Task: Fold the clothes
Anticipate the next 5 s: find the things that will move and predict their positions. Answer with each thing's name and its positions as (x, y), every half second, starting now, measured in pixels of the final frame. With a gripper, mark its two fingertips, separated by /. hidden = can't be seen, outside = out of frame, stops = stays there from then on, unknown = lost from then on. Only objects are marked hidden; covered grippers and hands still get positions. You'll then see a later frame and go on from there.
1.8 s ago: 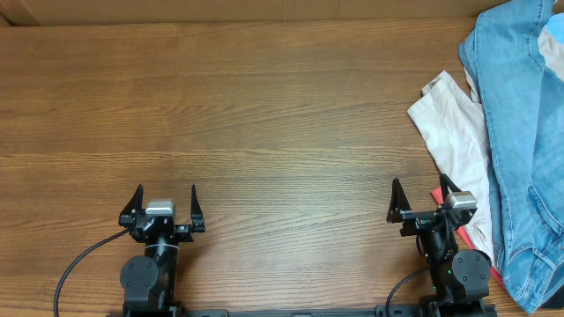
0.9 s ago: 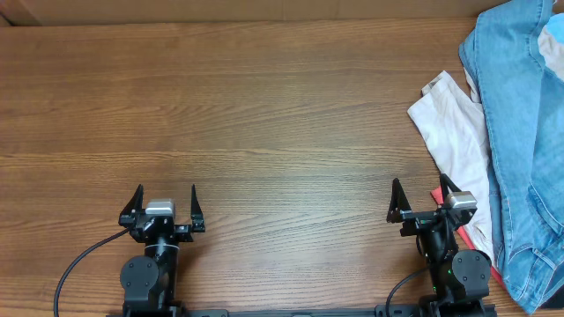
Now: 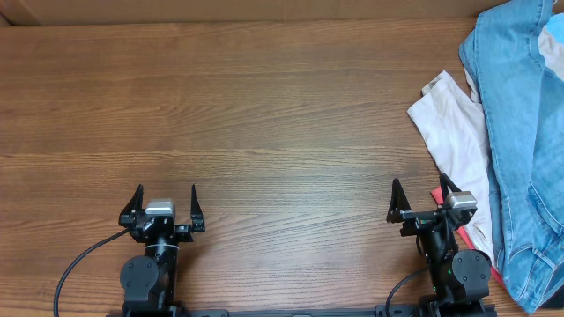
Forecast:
blue denim jeans: (523, 150) (523, 150) (523, 150) (523, 150) (523, 150) (523, 150) (523, 150) (523, 150) (523, 150) (523, 148) (523, 132)
robot's left gripper: (143, 186)/(192, 186) (143, 186)/(192, 186) (143, 186)/(192, 186) (143, 186)/(192, 186) (145, 188)/(192, 184) (135, 182)/(184, 176) (139, 151)/(190, 150) (138, 147)/(190, 146) stops
robot's right gripper: (395, 181)/(440, 176) (395, 181)/(440, 176) (395, 181)/(440, 176) (395, 181)/(440, 176) (403, 178)/(449, 177) (415, 153)/(465, 157) (431, 130)/(485, 141) (538, 195)/outside (507, 205)/(540, 246) (492, 213)/(523, 247) (506, 220)/(506, 221)

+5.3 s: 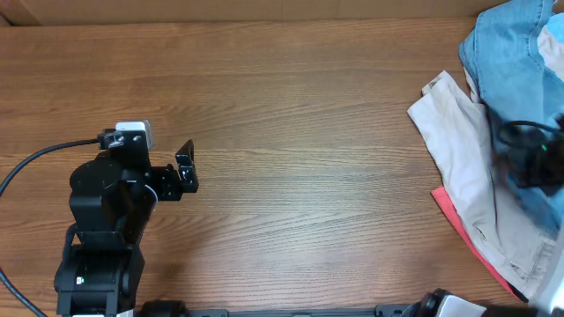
blue denim jeans: (522, 110) (448, 114) (375, 117) (370, 116) (370, 116) (370, 116) (325, 112) (281, 109) (245, 106) (245, 106) (226, 116)
robot's left gripper: (138, 144)/(190, 143) (138, 144)/(190, 143) (138, 143)/(190, 142) (172, 133)/(215, 131) (209, 137)/(245, 136) (222, 135)/(247, 135) (234, 134)/(234, 134) (83, 102)/(103, 91) (122, 176)/(154, 149) (133, 193)/(154, 174) (140, 204)/(140, 204)
robot's right gripper: (506, 160)/(506, 160) (343, 113)/(343, 113) (321, 119)/(342, 118) (415, 95)/(470, 108) (427, 109)/(483, 124) (427, 115)/(483, 130) stops

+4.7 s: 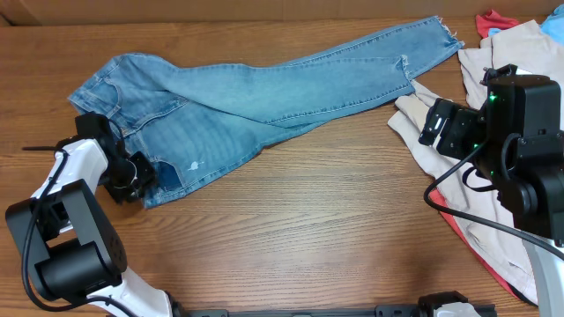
blue denim jeans: (245, 106) (213, 123) (187, 137) (185, 138) (183, 139) (160, 157) (154, 162) stops
robot's left gripper: (149, 192)/(158, 184) (94, 205)/(94, 205) (45, 200)/(75, 165) (123, 173)/(154, 151) (136, 197)/(162, 181) (111, 234)/(129, 213) (103, 242)/(123, 216) stops
robot's right gripper: (428, 115)/(484, 130) (428, 114)/(484, 130) (414, 113)/(468, 127) (408, 114)/(460, 126) (408, 114)/(460, 126) (408, 113)/(460, 125) (371, 130)/(416, 133) (339, 151)/(377, 155) (315, 165)/(351, 164) (309, 172)/(344, 171) (307, 173)/(340, 175)

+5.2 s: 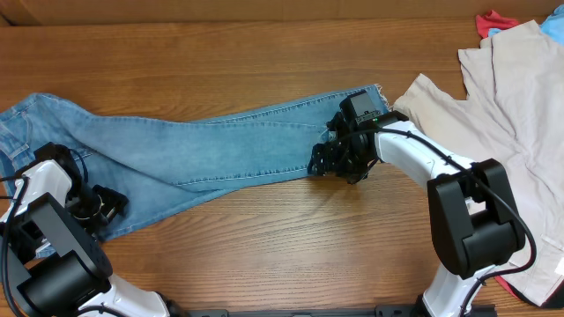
blue denim jeans: (154, 162) (154, 162) (157, 156) (170, 130) (173, 131) (172, 131) (166, 133) (162, 135) (164, 139) (166, 141) (170, 142)
robot's left gripper: (103, 242)/(123, 215) (103, 242)/(123, 215) (103, 242)/(123, 215) (103, 242)/(123, 215) (103, 242)/(123, 215) (108, 233)/(120, 218) (87, 238)/(102, 218) (78, 241)/(99, 213) (75, 238)/(96, 210) stops
robot's right gripper: (310, 173)/(336, 175) (314, 167)/(326, 168) (326, 155)/(326, 155) outside (390, 61)/(432, 73) (377, 105)/(401, 109) (361, 118)/(384, 120) (355, 138)/(379, 138) (363, 162)/(388, 163) (381, 171)/(381, 171) (386, 174)/(386, 174)

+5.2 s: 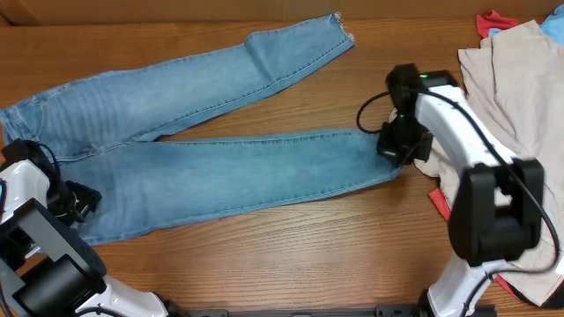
blue denim jeans: (173, 143) (200, 147) (200, 147) (200, 147) (200, 147) (200, 147) (200, 147) (200, 147) (205, 148) (214, 148) (225, 149)
robot's right gripper: (396, 165)/(396, 165) (427, 176)/(427, 176) (415, 152)/(439, 159) (365, 81)/(394, 85) (330, 58)/(363, 60) (310, 65)/(342, 62) (299, 58)/(331, 45) (301, 72)/(331, 58) (318, 78)/(351, 67) (345, 84)/(377, 80) (360, 104)/(395, 106)

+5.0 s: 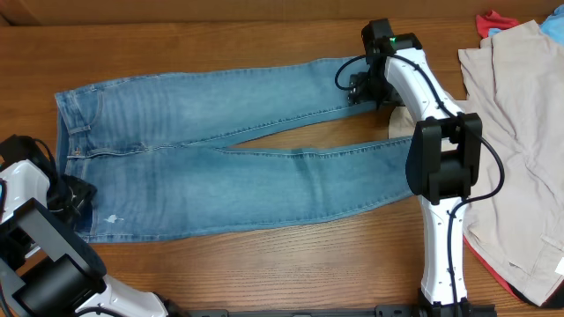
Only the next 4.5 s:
blue denim jeans: (225, 149) (225, 149) (226, 149) (226, 149) (216, 150) (209, 151) (206, 151) (206, 151) stops
robot's left gripper: (66, 230)/(87, 202) (43, 202)/(69, 170) (93, 174)/(108, 162) (114, 189)/(120, 184) (94, 188)/(97, 185) (61, 179)/(63, 176) (74, 193)/(84, 182) (102, 221)/(110, 210) (80, 198)/(89, 186) (72, 182)/(90, 160)
robot's right gripper: (360, 104)/(395, 106) (369, 83)/(410, 85) (389, 64)/(440, 68) (389, 77)/(440, 80) (389, 79)/(439, 83) (389, 79)/(439, 83) (389, 78)/(439, 83) (389, 80)/(439, 84) (389, 80)/(440, 85) (384, 75)/(434, 80)

